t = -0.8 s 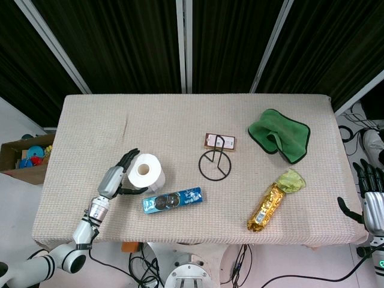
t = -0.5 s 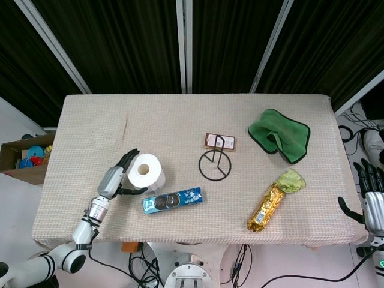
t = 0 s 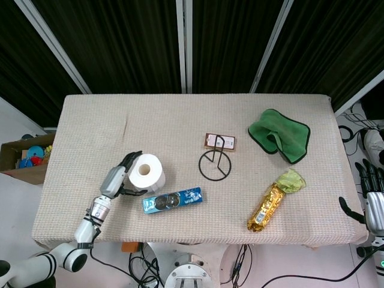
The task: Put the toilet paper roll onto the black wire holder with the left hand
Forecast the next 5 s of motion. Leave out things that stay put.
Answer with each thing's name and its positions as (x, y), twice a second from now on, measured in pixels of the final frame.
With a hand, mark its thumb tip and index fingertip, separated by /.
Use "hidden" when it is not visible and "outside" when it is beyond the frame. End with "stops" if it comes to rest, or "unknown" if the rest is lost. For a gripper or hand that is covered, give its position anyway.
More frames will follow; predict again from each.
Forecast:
white toilet paper roll: (147, 173) (148, 165) (142, 124) (195, 123) (208, 126) (214, 130) (217, 134) (216, 142) (216, 150) (217, 157) (217, 157)
left robot hand: (146, 191)/(142, 152) (148, 182)/(137, 143) (141, 146)/(124, 98) (192, 146)/(184, 91) (206, 147)/(199, 94) (212, 151)/(207, 97) (215, 155)/(214, 103) (214, 161)/(215, 112) (212, 162)/(214, 116) (198, 160)/(199, 117) (178, 164)/(178, 120)

